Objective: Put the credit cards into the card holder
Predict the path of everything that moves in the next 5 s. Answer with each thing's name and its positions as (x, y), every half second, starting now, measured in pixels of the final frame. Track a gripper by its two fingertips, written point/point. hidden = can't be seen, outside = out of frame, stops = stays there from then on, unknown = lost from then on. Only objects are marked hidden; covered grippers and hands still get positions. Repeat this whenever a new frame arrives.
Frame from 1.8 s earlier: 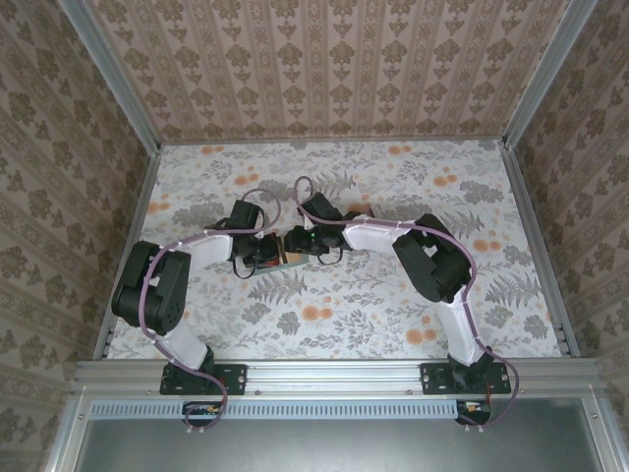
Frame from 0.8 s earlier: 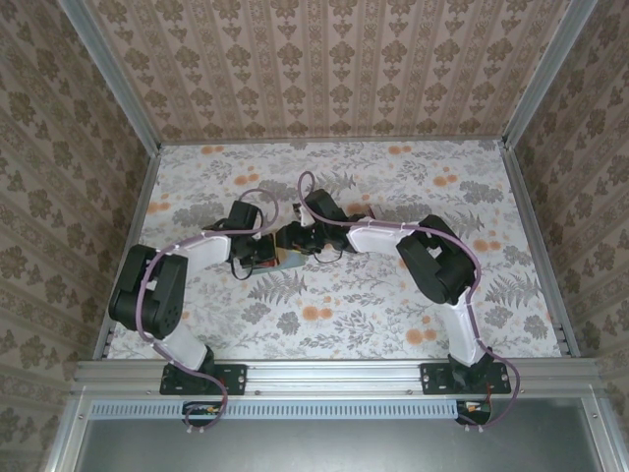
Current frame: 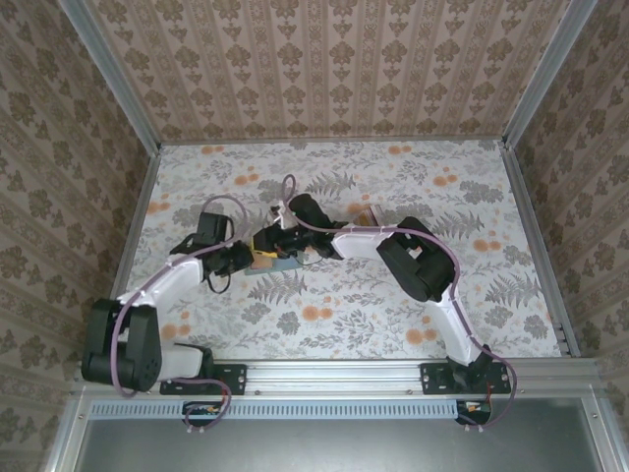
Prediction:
white credit card: (371, 222) (371, 222) (371, 222) (371, 222) (371, 222) (371, 222) (371, 222) (371, 222) (368, 216) (363, 206) (357, 204)
robot's left gripper: (243, 260)/(248, 258) (229, 262)/(238, 257) (260, 249)/(271, 245) (299, 233)/(312, 231) (327, 233)/(340, 231) (331, 234)/(343, 232) (332, 235)/(345, 233) (333, 234)/(346, 232) (334, 233)/(346, 230) (339, 222)/(349, 218) (346, 205)/(351, 200)
robot's right gripper: (250, 248)/(258, 252) (257, 253)/(266, 255) (324, 215)/(336, 215) (370, 216)/(385, 217) (368, 224)/(383, 225) (365, 223)/(380, 224) (365, 222)/(379, 223) (366, 219)/(377, 219) (376, 218)/(379, 218) (383, 208)/(384, 208) (363, 204)/(364, 204)

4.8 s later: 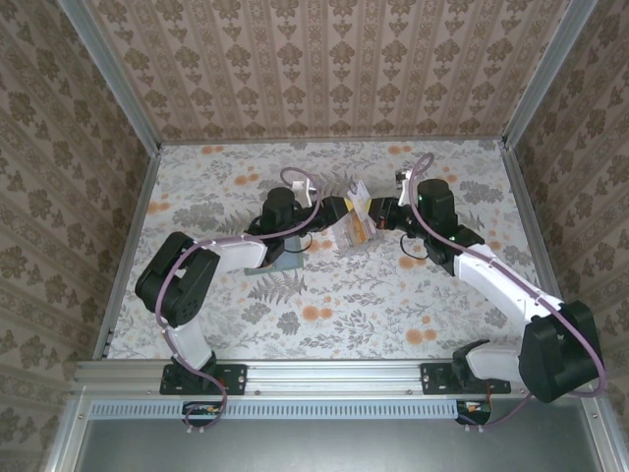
white credit card: (360, 201) (353, 209) (347, 217) (340, 222) (329, 226) (298, 248) (279, 252) stops
robot's left gripper: (344, 210)/(351, 206) (347, 201)/(349, 200) (338, 207)/(338, 207) (334, 216)/(334, 216) (313, 219)/(318, 216) (247, 253)/(256, 248) (231, 269)/(239, 264) (235, 266)/(242, 262) (238, 264)/(245, 260) (242, 261)/(248, 258) (248, 261)/(253, 259)
robot's right gripper: (368, 203)/(369, 203) (360, 204)/(360, 204) (362, 200)/(371, 204) (345, 218)/(350, 220) (338, 221)/(338, 221) (299, 244)/(299, 244) (282, 251)/(283, 251) stops

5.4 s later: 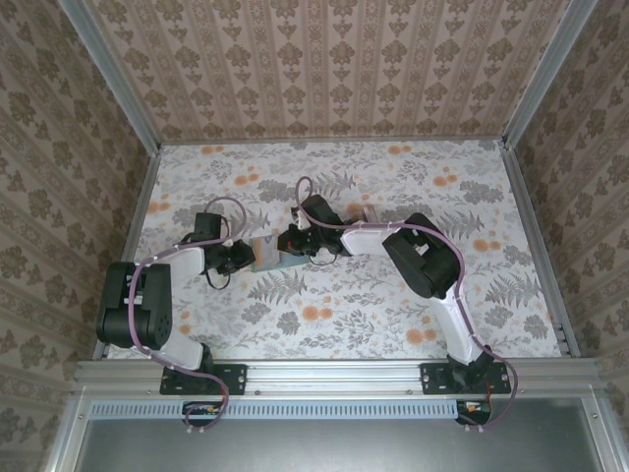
robot's left gripper: (249, 261)/(253, 259) (249, 261)/(252, 259) (248, 263)/(252, 261) (245, 254)/(251, 252) (263, 243)/(270, 241) (295, 226)/(303, 225) (306, 222)/(315, 221) (325, 231)/(334, 231) (333, 237)/(342, 237) (337, 237)/(345, 237) (340, 238)/(348, 238)
robot's right gripper: (276, 248)/(277, 249) (270, 251)/(273, 251) (275, 252)/(284, 252) (299, 255)/(309, 254) (342, 234)/(352, 234) (352, 229)/(363, 229) (361, 234)/(372, 234) (366, 226)/(378, 226) (364, 229)/(377, 229) stops

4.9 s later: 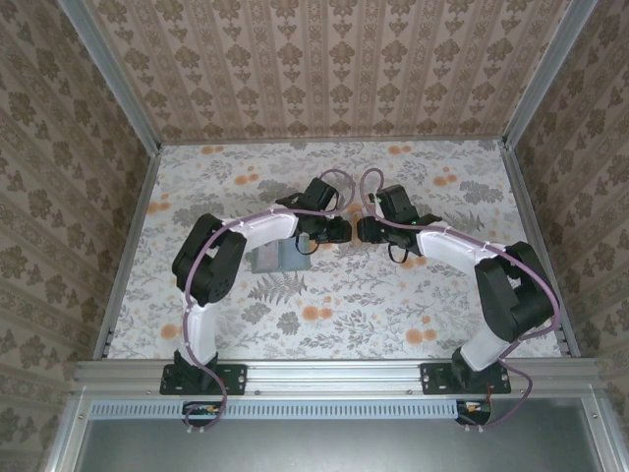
red credit card: hidden hidden hidden (369, 220) (351, 223) (334, 231) (326, 239) (324, 242) (325, 241) (324, 231) (320, 214)
robot's left gripper: (340, 238)/(348, 238) (340, 238)/(348, 238) (340, 239)/(348, 238) (334, 234)/(343, 234) (317, 214)/(327, 212) (316, 217)/(325, 216) (311, 223)/(320, 225) (314, 226)/(320, 227) (315, 228)/(315, 228) (313, 228)/(313, 228) (297, 208)/(297, 208)
robot's right gripper: (361, 229)/(373, 228) (362, 227)/(373, 226) (366, 224)/(370, 223) (379, 220)/(380, 220) (362, 222)/(363, 221) (346, 232)/(347, 232) (337, 238)/(337, 238) (335, 238)/(336, 238) (337, 237)/(337, 237) (338, 229)/(346, 229) (318, 222)/(325, 226)

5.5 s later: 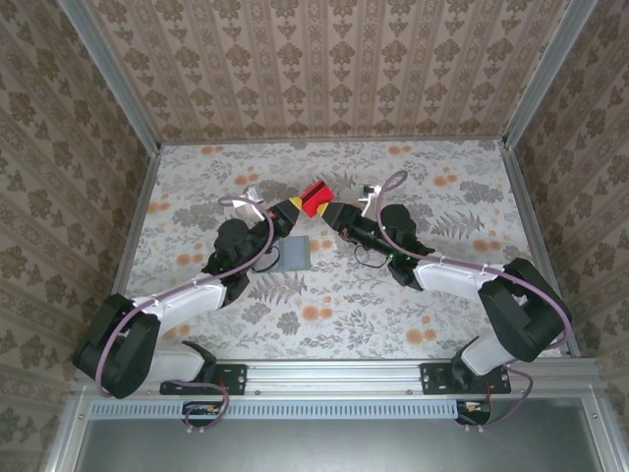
teal card holder wallet: (281, 254) (281, 254) (281, 254) (281, 254) (281, 254) (280, 256) (284, 264) (293, 263) stops
white credit card: (267, 254) (267, 254) (267, 254) (267, 254) (267, 254) (271, 262) (284, 273) (302, 269) (306, 267) stops
red credit card: (316, 198) (316, 198) (316, 194) (329, 203) (317, 253) (319, 263) (319, 266) (318, 255) (311, 256) (303, 256) (301, 257)
robot's left gripper: (298, 200)/(298, 200) (300, 201)/(300, 200) (297, 201)/(297, 201) (274, 205)/(286, 199) (259, 230)/(269, 228) (258, 245)/(263, 244) (258, 276)/(263, 275) (287, 280)/(292, 278) (271, 247)/(280, 245) (260, 254)/(268, 252) (265, 255)/(272, 253)
robot's right gripper: (318, 209)/(323, 214) (316, 207)/(319, 211) (318, 202)/(318, 202) (331, 211)/(331, 211) (322, 258)/(323, 258) (323, 268)/(323, 268) (324, 273)/(325, 273) (326, 257)/(327, 257) (323, 256)/(324, 256) (305, 261)/(305, 262) (304, 262)/(305, 262)

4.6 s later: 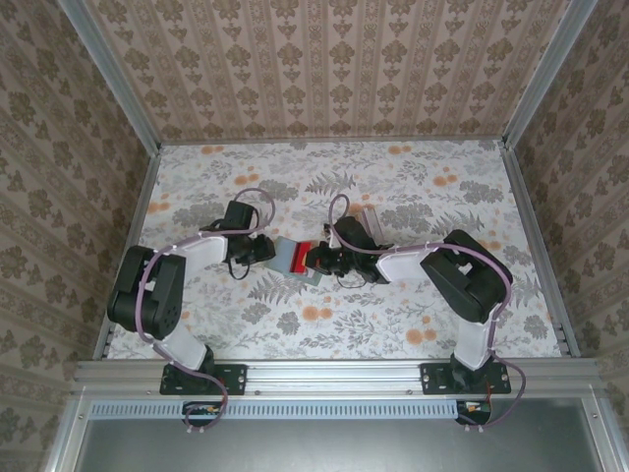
red credit card: (302, 257) (301, 258) (298, 254) (294, 255) (290, 254) (285, 254) (285, 257) stops
robot's left gripper: (263, 255)/(270, 253) (265, 256)/(272, 254) (265, 257)/(272, 255) (265, 257)/(272, 255) (265, 257)/(272, 255) (266, 257)/(272, 255) (263, 262)/(270, 260) (260, 262)/(267, 260) (267, 266)/(275, 262) (273, 263)/(279, 258) (276, 255)/(278, 254)
robot's right gripper: (304, 262)/(305, 262) (304, 262)/(305, 263) (300, 258)/(300, 259) (298, 261)/(298, 262) (292, 259)/(293, 259) (287, 259)/(288, 259) (281, 258)/(289, 261) (292, 256)/(304, 257) (291, 259)/(300, 259) stops

